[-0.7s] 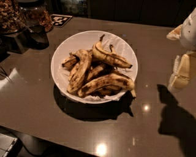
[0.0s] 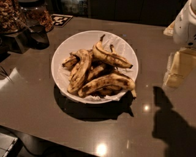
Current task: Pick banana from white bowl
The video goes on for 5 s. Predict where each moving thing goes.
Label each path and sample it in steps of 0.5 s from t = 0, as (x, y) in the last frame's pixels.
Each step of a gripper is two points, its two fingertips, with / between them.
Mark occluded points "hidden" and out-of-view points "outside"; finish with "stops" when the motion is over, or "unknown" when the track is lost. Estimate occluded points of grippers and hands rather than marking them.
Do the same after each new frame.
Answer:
robot gripper with beige fingers: (168, 89)/(164, 33) (159, 88)/(158, 33) (151, 87)/(152, 32) (140, 83)/(143, 31) (130, 78)/(135, 30) (126, 74)/(130, 31) (123, 71)/(127, 35) (120, 70)/(124, 39) (116, 72)/(120, 42) (113, 74)/(116, 44) (111, 75)/(114, 46)

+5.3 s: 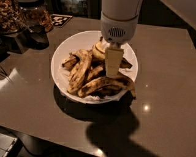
brown-spotted banana: (109, 56) (109, 55) (108, 54) (109, 53) (110, 52) (113, 51) (117, 49) (128, 46) (141, 44) (155, 43) (159, 42)
robot gripper with beige fingers: (111, 76)/(114, 48) (113, 72)/(115, 49) (114, 67)/(116, 51) (115, 63)/(117, 51) (117, 61)/(118, 47) (120, 59)/(120, 44) (125, 56)/(125, 40) (137, 53)/(137, 38) (151, 52)/(151, 37) (165, 53)/(165, 36) (170, 51)/(168, 34)

